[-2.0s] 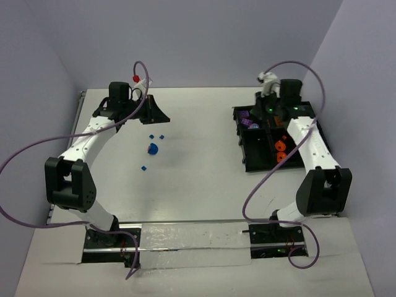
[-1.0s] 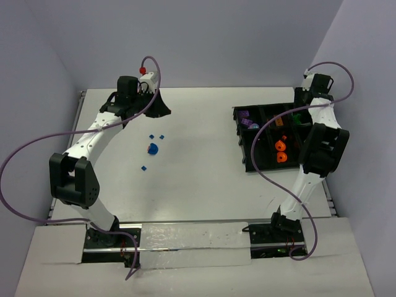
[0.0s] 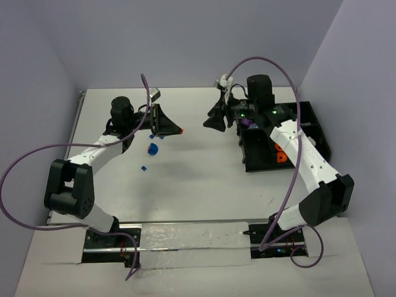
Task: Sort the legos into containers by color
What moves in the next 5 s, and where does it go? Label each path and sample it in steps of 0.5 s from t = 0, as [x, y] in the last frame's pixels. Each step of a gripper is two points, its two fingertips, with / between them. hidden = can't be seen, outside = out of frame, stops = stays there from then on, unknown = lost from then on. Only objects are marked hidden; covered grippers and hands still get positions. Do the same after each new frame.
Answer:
robot's left gripper: [182, 130]/[182, 130] [181, 132]/[181, 131] [183, 133]/[183, 132] [183, 134]/[183, 133] [183, 136]/[182, 129] [169, 125]/[173, 117] [143, 118]/[160, 121] [137, 127]/[155, 131] [138, 142]/[150, 145] [148, 137]/[155, 139] [151, 133]/[157, 135]
robot's right gripper: [203, 124]/[207, 115] [187, 141]/[189, 129] [180, 142]/[183, 129] [180, 136]/[181, 132] [180, 136]/[181, 133] [201, 138]/[202, 135] [277, 143]/[280, 142] [281, 144]/[286, 143] [280, 139]/[293, 136] [268, 124]/[281, 120] [263, 124]/[277, 120]

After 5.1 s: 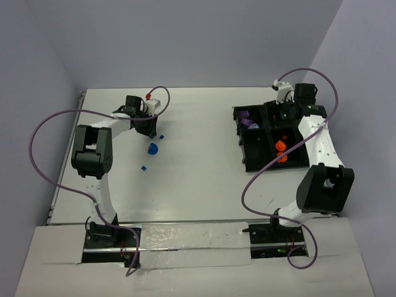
small blue lego: [152, 137] hidden hidden [173, 131] [173, 128] hidden hidden hidden hidden hidden [256, 155]
robot's left gripper: [151, 133]/[156, 135] [150, 135]/[154, 137] [157, 135]/[158, 136] [171, 130]/[171, 129] [173, 127]/[173, 126] [176, 129]/[176, 128] [176, 128]/[176, 126] [159, 122]/[165, 113] [157, 116]/[175, 119] [157, 123]/[173, 129] [160, 126]/[171, 131]
robot's right gripper: [263, 124]/[277, 120] [260, 125]/[273, 120] [232, 128]/[244, 123] [197, 129]/[206, 118] [175, 139]/[181, 127] [172, 134]/[177, 124] [173, 132]/[174, 129] [208, 130]/[210, 128] [252, 141]/[254, 139] [253, 146]/[262, 141] [250, 134]/[260, 129]

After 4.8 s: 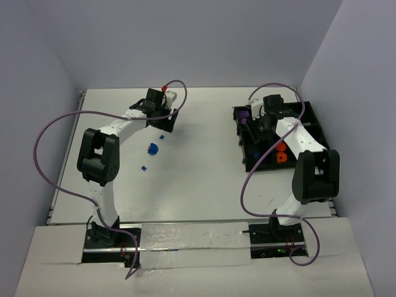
small blue lego: [161, 137] [161, 137] [161, 137] hidden hidden hidden [184, 127] [183, 126] hidden hidden hidden
robot's left gripper: [158, 124]/[172, 129] [161, 129]/[170, 133] [161, 136]/[168, 138] [161, 136]/[166, 138] [162, 137]/[164, 138] [183, 123]/[184, 123] [184, 124]/[184, 123] [184, 124]/[184, 123] [185, 124]/[185, 123] [170, 123]/[173, 115] [135, 136]/[149, 142]
robot's right gripper: [253, 141]/[262, 136] [249, 131]/[259, 127] [247, 131]/[258, 126] [246, 130]/[258, 125] [243, 129]/[256, 123] [206, 128]/[219, 116] [187, 130]/[195, 116] [182, 132]/[187, 119] [181, 129]/[183, 126] [191, 132]/[192, 129] [249, 141]/[252, 139]

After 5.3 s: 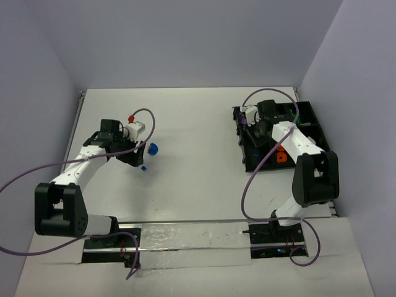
small blue lego: [144, 168] [144, 168] hidden hidden hidden hidden hidden hidden [178, 137] [178, 137] hidden
robot's left gripper: [130, 155]/[143, 162] [127, 163]/[139, 170] [133, 166]/[141, 171] [142, 165]/[148, 170] [142, 164]/[147, 168] [141, 165]/[145, 168] [147, 169]/[148, 170] [174, 139]/[175, 139] [179, 136]/[179, 135] stops
robot's right gripper: [254, 145]/[256, 143] [251, 143]/[261, 138] [246, 130]/[258, 124] [245, 131]/[257, 125] [245, 131]/[257, 125] [244, 131]/[256, 125] [240, 132]/[253, 125] [200, 138]/[212, 123] [183, 146]/[189, 129] [179, 142]/[183, 129] [176, 142]/[179, 129]

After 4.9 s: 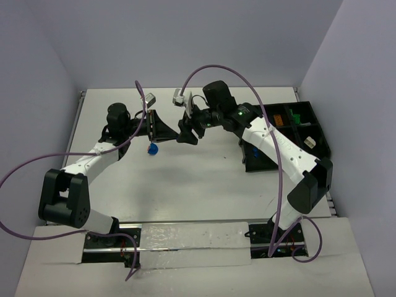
round blue lego with orange piece: [153, 149] [153, 149] [153, 149] [153, 149] [153, 149] [153, 149] [153, 149] [153, 150] [153, 151] [156, 150] [163, 146]
robot's left gripper: [179, 135]/[179, 135] [179, 135]/[179, 134] [179, 136]/[179, 133] [165, 132]/[167, 125] [150, 124]/[159, 122] [143, 138]/[155, 142] [143, 143]/[153, 149] [151, 140]/[157, 142] [153, 146]/[158, 147] [156, 147]/[159, 147] [167, 141]/[169, 140]
robot's right gripper: [177, 140]/[180, 128] [175, 141]/[177, 132] [175, 137]/[176, 133] [185, 143]/[186, 140] [227, 135]/[229, 133] [254, 143]/[257, 142] [254, 149]/[265, 143] [251, 143]/[266, 135] [247, 131]/[263, 124] [237, 131]/[252, 123] [201, 137]/[212, 125]

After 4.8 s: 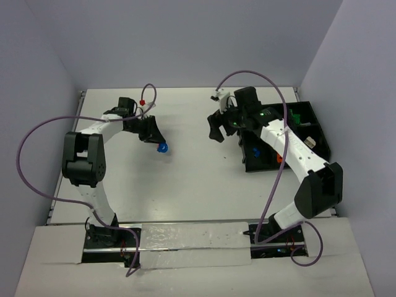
round blue lego with orange piece: [162, 147] [165, 143] [166, 140] [166, 141] [168, 143] [169, 143] hidden [204, 114] [201, 122] [199, 128] [199, 128]
robot's left gripper: [163, 142]/[165, 142] [170, 144]/[170, 141] [169, 138]/[169, 134] [172, 141]/[172, 138] [173, 142]/[173, 139] [175, 144]/[175, 140] [174, 148]/[175, 133] [140, 116]/[146, 106] [172, 121]/[180, 125] [188, 129]/[194, 131] [193, 128]/[199, 131]
robot's right gripper: [210, 136]/[222, 125] [185, 146]/[192, 129] [182, 145]/[187, 128] [176, 149]/[178, 137] [173, 148]/[174, 137] [171, 146]/[171, 139] [171, 143]/[171, 143] [195, 119]/[195, 119] [201, 124]/[201, 124] stops

